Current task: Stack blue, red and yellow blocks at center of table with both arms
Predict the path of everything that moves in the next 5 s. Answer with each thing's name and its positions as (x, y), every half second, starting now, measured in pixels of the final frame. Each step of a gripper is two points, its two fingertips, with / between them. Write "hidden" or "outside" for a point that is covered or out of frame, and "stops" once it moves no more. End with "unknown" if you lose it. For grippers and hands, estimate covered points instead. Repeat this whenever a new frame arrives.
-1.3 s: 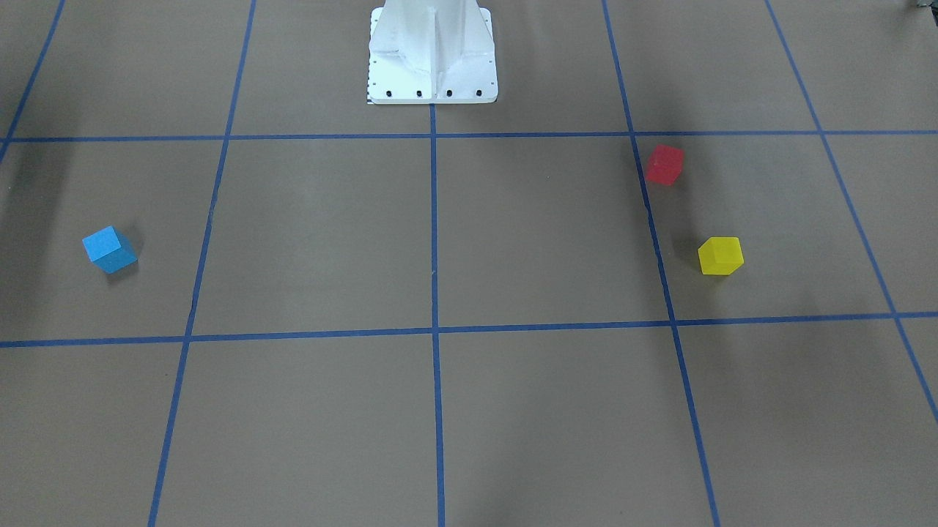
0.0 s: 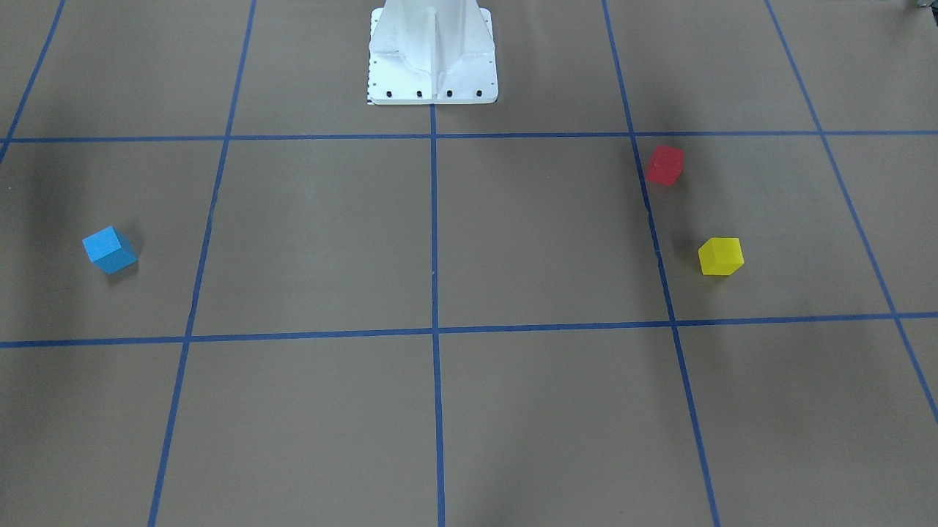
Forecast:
blue block: (110, 250) (110, 250) (110, 250) (110, 250) (110, 250) (109, 251) (107, 254) (163, 265) (264, 284) (365, 303) (397, 291)
robot's right gripper: outside (68, 262)/(6, 285) (112, 250)/(56, 274) (131, 246)/(78, 270) (128, 244)/(76, 269) (137, 241)/(89, 265) (129, 248)/(101, 262) (131, 267)/(99, 281) (233, 296)/(196, 305) (380, 309)/(346, 308) (432, 293)/(401, 294)

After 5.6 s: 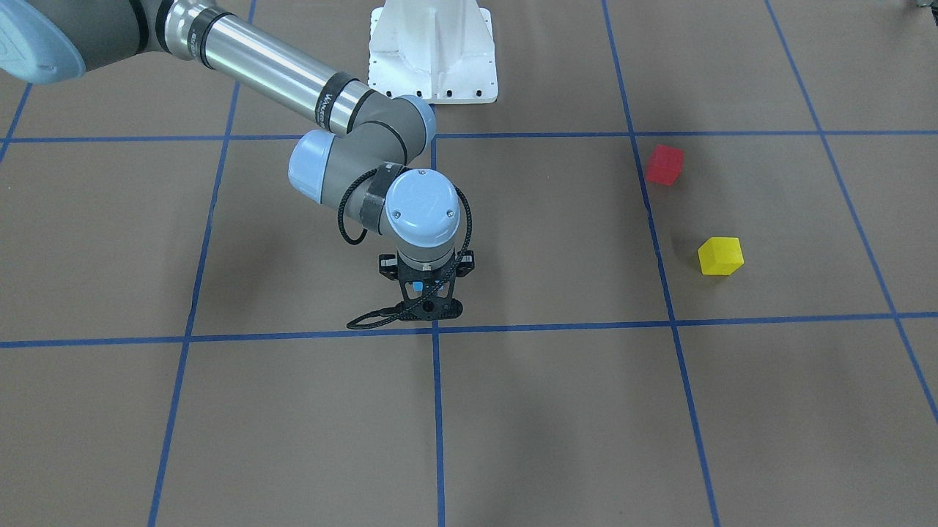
robot's left gripper: outside outside outside (909, 207)/(850, 207) (747, 184)/(694, 177) (719, 162)/(671, 150) (708, 159)/(661, 148) (696, 159)/(650, 148) (690, 168)/(645, 158) (684, 173)/(642, 164) (676, 170)/(649, 165)
robot's right gripper: (441, 276)/(412, 278) (452, 278)/(412, 278) (453, 282)/(398, 281) (361, 299)/(301, 300) (241, 317)/(179, 323) (216, 317)/(154, 323) (214, 318)/(151, 323) (211, 318)/(149, 323) stops

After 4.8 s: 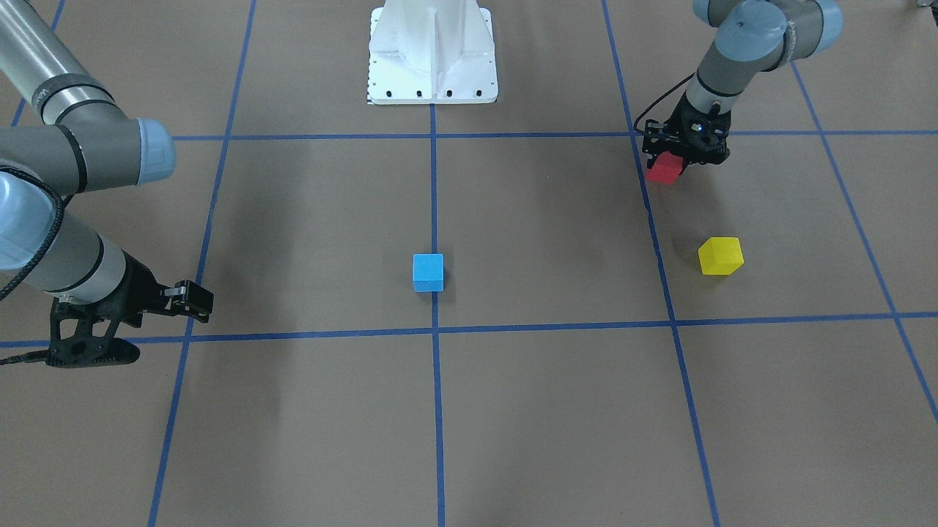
red block: (664, 164) (626, 156) (565, 174) (492, 205) (452, 226) (442, 238) (432, 251) (428, 258) stops
robot's left gripper: (676, 173)/(650, 168) (654, 163)/(627, 157) (579, 154)/(547, 152) (501, 205)/(469, 204) (454, 236)/(421, 235) (443, 253)/(411, 252) (445, 258)/(413, 257) (448, 263)/(416, 263) (446, 268)/(413, 268) (452, 267)/(407, 267) (458, 264)/(401, 263)

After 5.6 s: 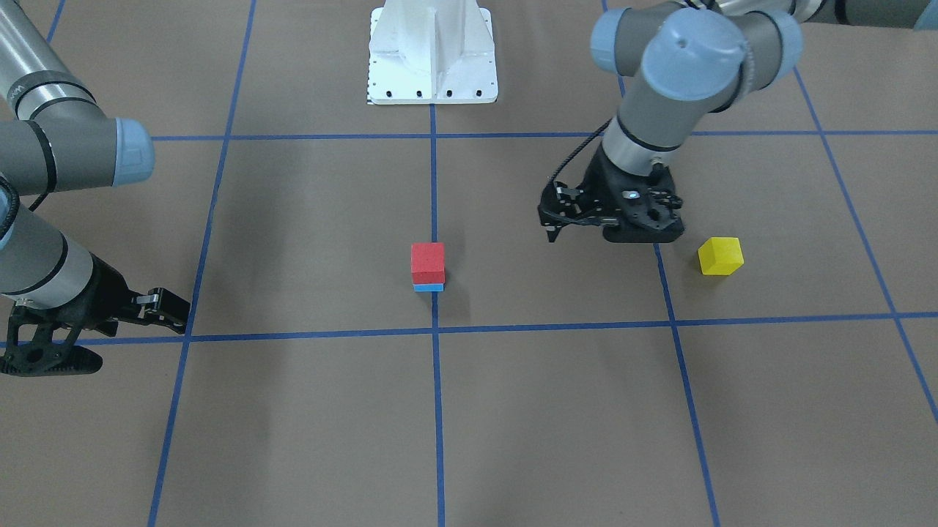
yellow block: (720, 256) (720, 256) (720, 256) (720, 256) (720, 256) (720, 256) (720, 256) (720, 256) (720, 256) (695, 258) (663, 258)
robot's left gripper: (600, 240)/(543, 239) (725, 241)/(671, 237) (752, 239)/(699, 236) (754, 246)/(703, 245) (754, 256)/(703, 254) (753, 258)/(703, 257) (752, 258)/(702, 257) (750, 258)/(701, 257) (743, 258)/(703, 258) (720, 257)/(691, 256) (657, 261)/(624, 261)

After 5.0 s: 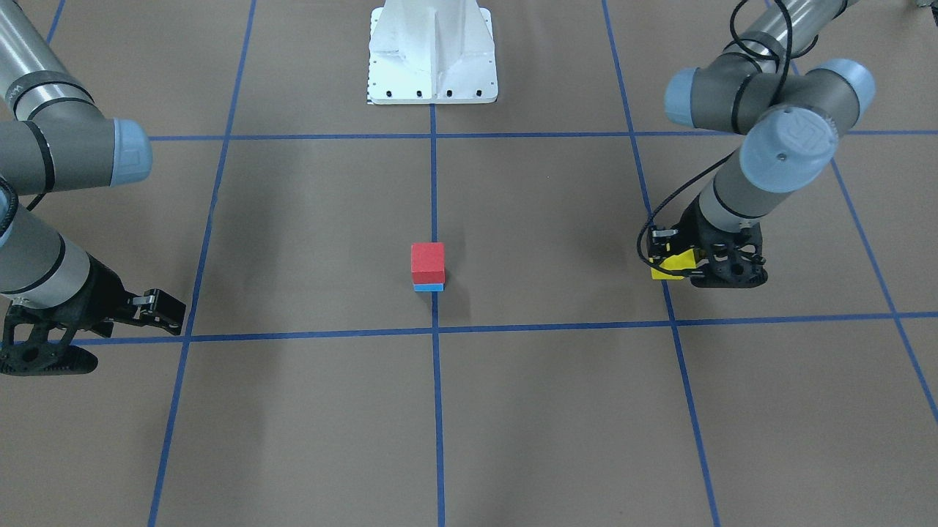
yellow block: (673, 261) (564, 238) (467, 219) (453, 229) (438, 238) (427, 246) (428, 248) stops
robot's left gripper: (663, 262)/(630, 262) (584, 240)/(548, 242) (482, 226)/(446, 227) (452, 242)/(417, 243) (445, 245)/(411, 246) (444, 249)/(411, 249) (447, 250)/(413, 251) (447, 251)/(414, 252) (446, 251)/(412, 252) (451, 253)/(411, 254) (460, 251)/(401, 253)

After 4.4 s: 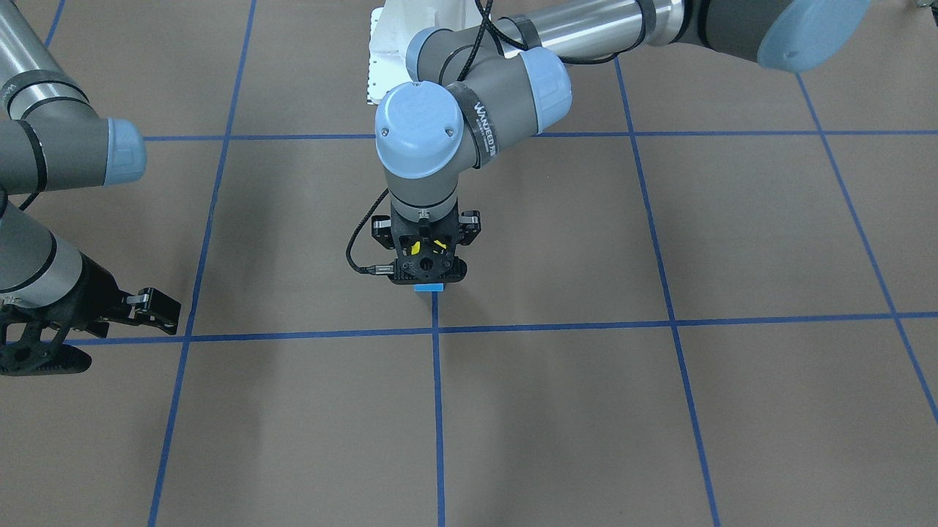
robot's left gripper: (448, 252)/(413, 254) (460, 251)/(401, 253) (494, 232)/(431, 232) (709, 194)/(645, 189) (934, 203)/(860, 198) outside outside outside outside stops
robot's right gripper: (173, 328)/(109, 331) (173, 328)/(108, 331) (147, 333)/(80, 338) (10, 323)/outside outside outside outside outside outside outside outside

